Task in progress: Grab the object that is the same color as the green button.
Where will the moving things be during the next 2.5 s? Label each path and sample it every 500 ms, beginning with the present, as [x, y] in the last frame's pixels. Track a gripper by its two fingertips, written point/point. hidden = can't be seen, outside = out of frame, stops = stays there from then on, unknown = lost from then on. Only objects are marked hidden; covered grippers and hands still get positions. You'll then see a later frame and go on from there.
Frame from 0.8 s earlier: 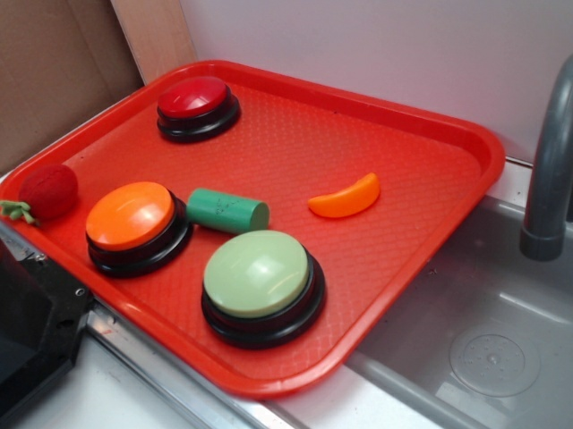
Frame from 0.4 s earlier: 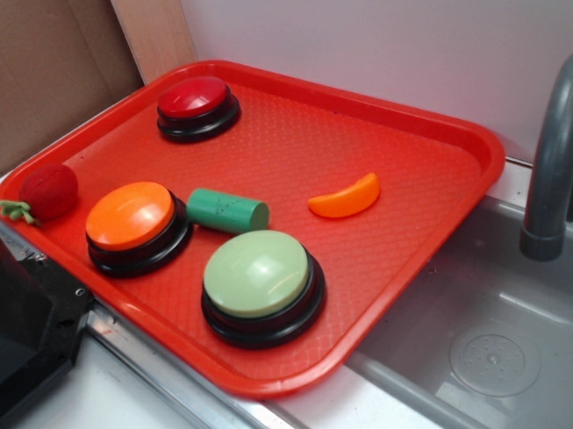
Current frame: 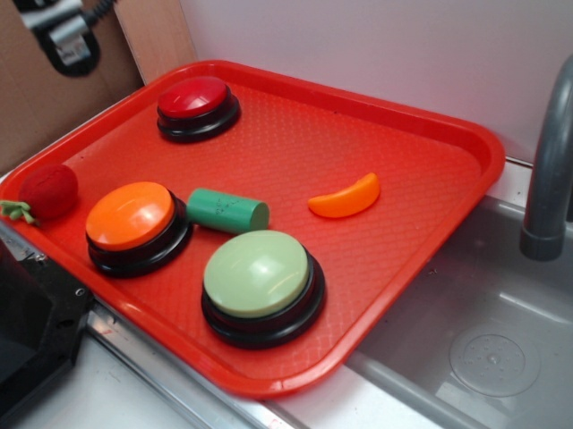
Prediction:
green cylinder block: [227, 213] [228, 213] [228, 213] [228, 213] [227, 204] [220, 144]
robot's right gripper: [61, 33]/[87, 65] [172, 101]/[161, 157] [226, 154]/[203, 208] [252, 192]/[227, 244] [248, 200]/[230, 238] [230, 150]/[229, 189]

